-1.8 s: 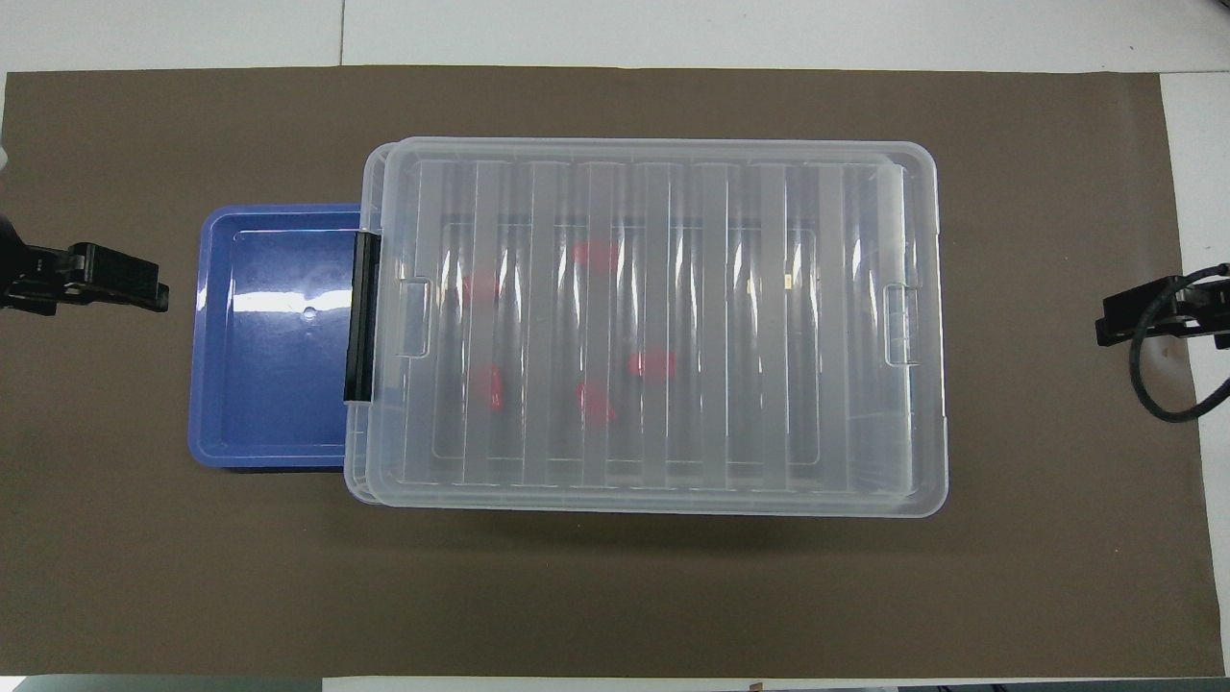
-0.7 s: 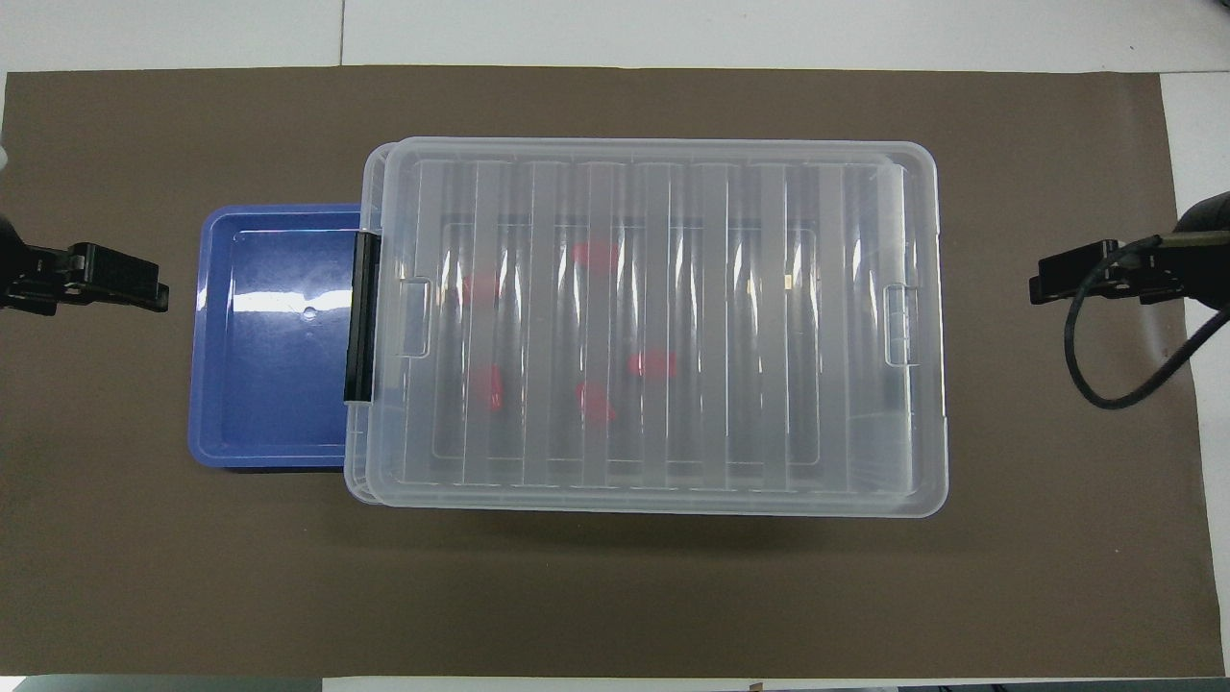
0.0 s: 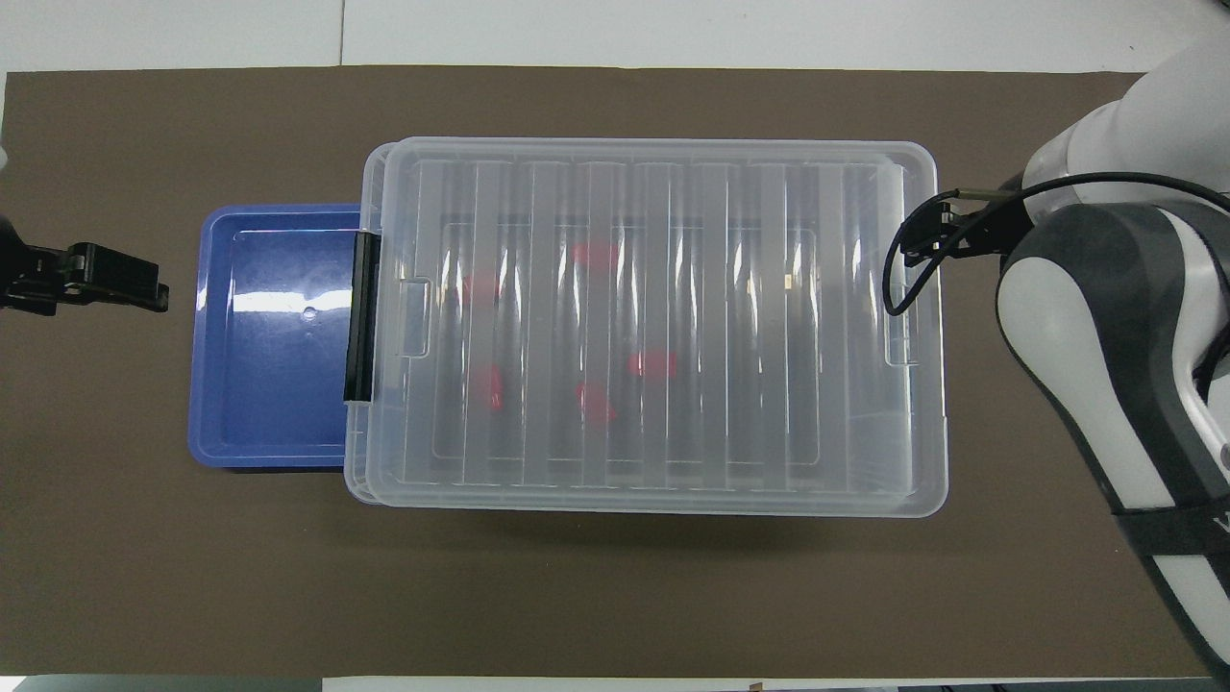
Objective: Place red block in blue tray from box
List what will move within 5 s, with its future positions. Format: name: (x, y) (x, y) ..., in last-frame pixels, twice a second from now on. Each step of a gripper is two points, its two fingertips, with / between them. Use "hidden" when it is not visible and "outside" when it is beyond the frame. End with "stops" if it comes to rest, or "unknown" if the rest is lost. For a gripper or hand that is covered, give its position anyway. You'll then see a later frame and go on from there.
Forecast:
clear plastic lid: (657, 325) (657, 325) (657, 325) (657, 325) (669, 324) (686, 323) (711, 323) (749, 323) (789, 324) (820, 326) (845, 328)
robot's left gripper: (149, 294)/(43, 299) (149, 294)/(43, 299) (149, 294)/(43, 299) (149, 294)/(43, 299) (149, 294)/(43, 299) (149, 295)/(44, 300) (151, 296)/(46, 300) (160, 296)/(55, 300) (173, 298)/(67, 300) (320, 314)/(223, 312) (458, 347)/(373, 357)
robot's right gripper: (1003, 264)/(915, 256) (977, 296)/(893, 289) (979, 316)/(895, 310) (990, 330)/(907, 327) (1013, 323)/(931, 324) (1036, 316)/(955, 319) (1066, 310)/(986, 316) (1093, 303)/(1013, 312) (1134, 302)/(1054, 313) (1166, 306)/(1088, 319) (1195, 307)/(1116, 322)

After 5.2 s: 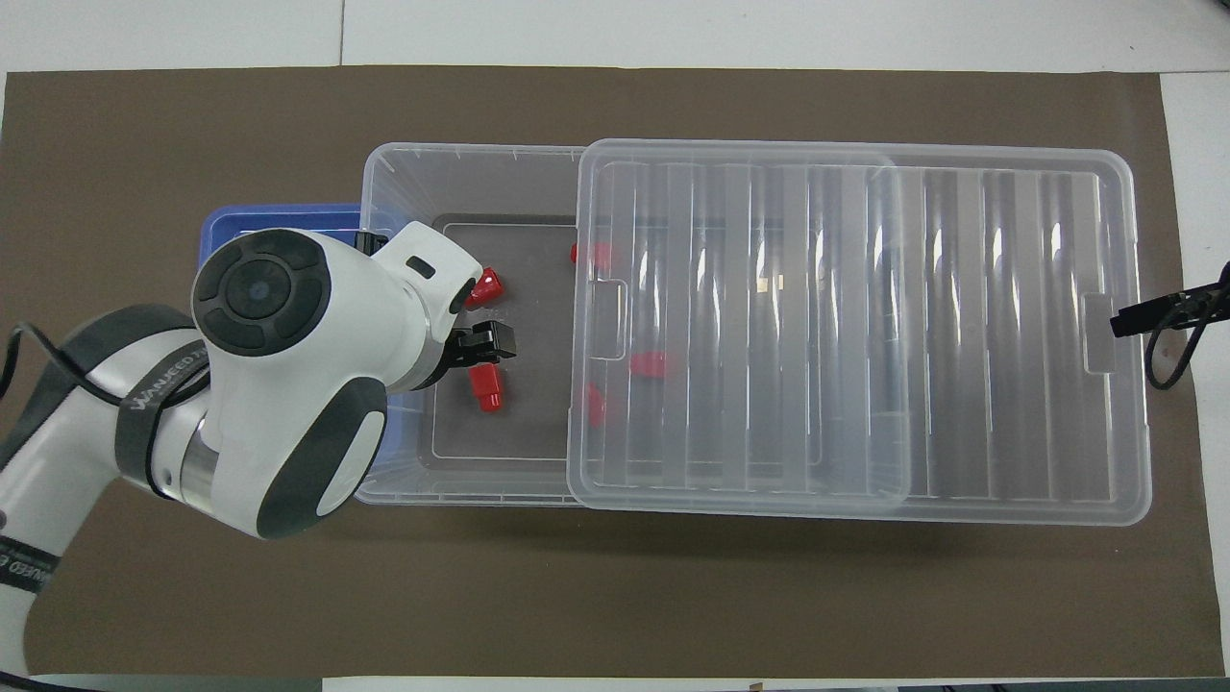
red block: (488, 388) (488, 388) (488, 388) (488, 388) (488, 387) (476, 383) (426, 384) (268, 357) (207, 351) (273, 344) (301, 338)
robot's left gripper: (484, 346)/(402, 361) (527, 356)/(455, 377) (523, 361)/(454, 380) (519, 363)/(452, 383) (505, 366)/(475, 375) (485, 360)/(459, 368) (433, 357)/(403, 368) (273, 330)/(241, 337) (244, 328)/(214, 331) (303, 322)/(278, 324) (317, 321)/(277, 323)
robot's right gripper: (1199, 308)/(1120, 323) (1207, 310)/(1128, 325) (1195, 281)/(1107, 293) outside/(1140, 303) (1213, 311)/(1098, 310) (1176, 317)/(1063, 314) (1164, 326)/(1053, 323) (1208, 303)/(1096, 298) outside (1206, 327)/(1205, 327) (1176, 332)/(1175, 332)

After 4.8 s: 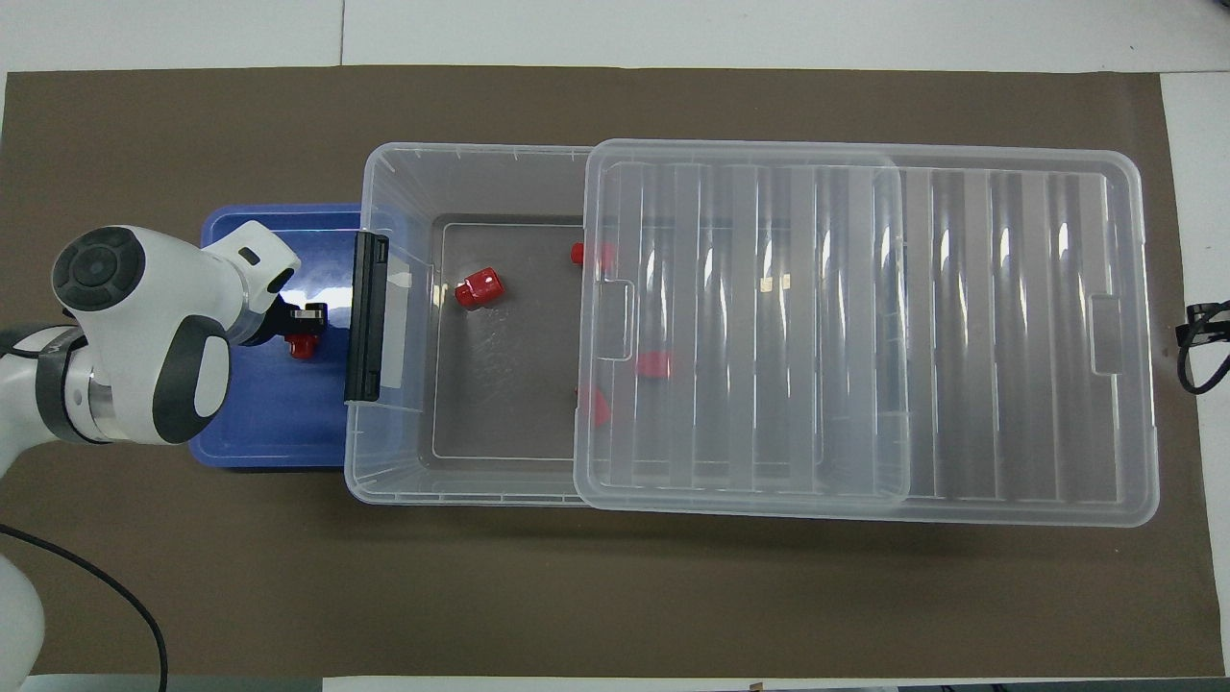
clear plastic lid: (863, 331) (863, 331) (816, 325) (787, 324) (755, 323) (721, 323) (695, 323) (673, 323) (662, 323) stops
robot's left gripper: (311, 320)/(286, 322) (300, 309)/(226, 313) (218, 288)/(125, 297) (129, 290)/(21, 304) (119, 297)/(12, 307) stops
robot's right gripper: (1186, 333)/(1185, 333) (1148, 328)/(1147, 328) (1109, 321)/(1108, 321) (1074, 318)/(1073, 318) (1028, 317)/(1027, 317) (1005, 317)/(1004, 317) (976, 316)/(975, 316) (955, 318)/(954, 318) (942, 317)/(941, 317) (959, 321)/(958, 321) (1046, 315)/(1027, 313)

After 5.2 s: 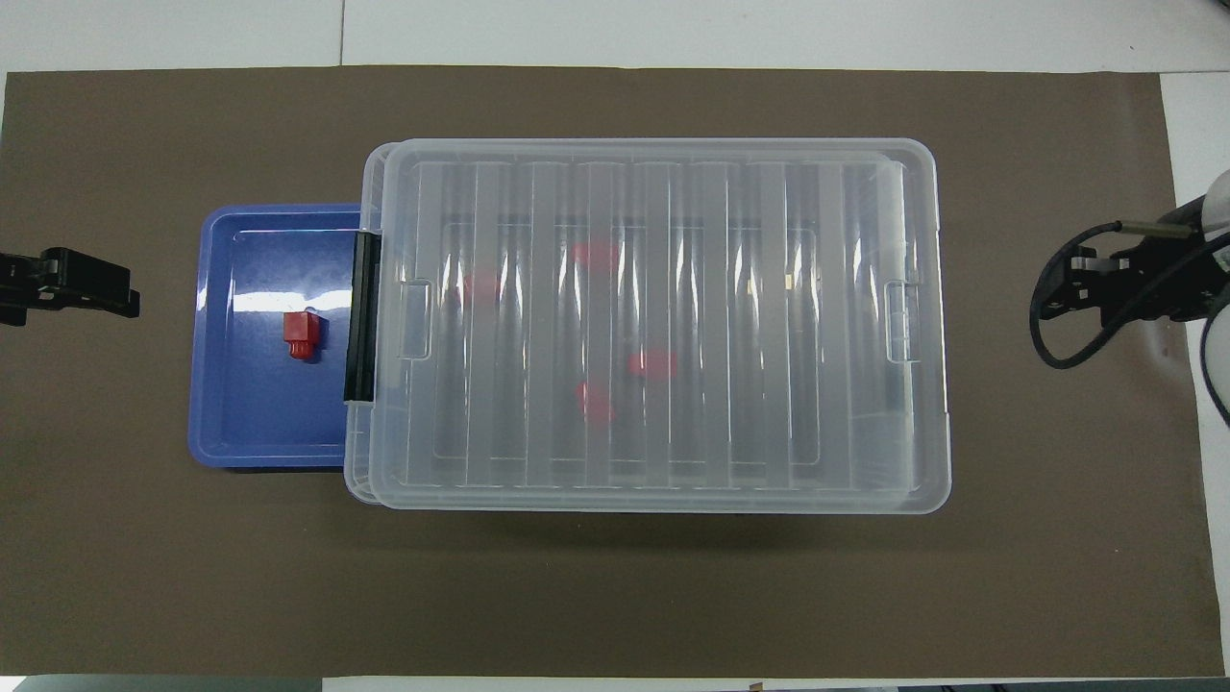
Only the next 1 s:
robot's right gripper: (1097, 314)/(1045, 308) (1192, 318)/(1082, 302) (1185, 314)/(1076, 298)

